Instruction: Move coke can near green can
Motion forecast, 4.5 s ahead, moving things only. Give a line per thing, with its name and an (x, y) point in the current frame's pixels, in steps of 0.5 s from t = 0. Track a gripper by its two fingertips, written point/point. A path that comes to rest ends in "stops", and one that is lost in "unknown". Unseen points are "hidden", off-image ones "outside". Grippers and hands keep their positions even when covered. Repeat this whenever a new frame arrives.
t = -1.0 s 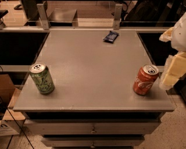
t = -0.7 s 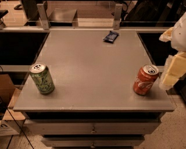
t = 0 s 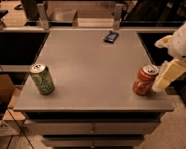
red Coca-Cola can: (145, 80) (145, 80) (143, 77) (139, 73) (133, 67) (127, 63) (119, 62) (100, 65) (82, 70) (71, 76)
robot gripper: (155, 89)/(156, 45) (147, 87)/(149, 51) (141, 83)/(143, 57) (135, 78)/(137, 60) (129, 72)/(131, 53) (124, 68)/(125, 48) (116, 68)/(118, 47) (96, 70)/(97, 50) (79, 75)/(78, 56) (68, 81)/(66, 61)

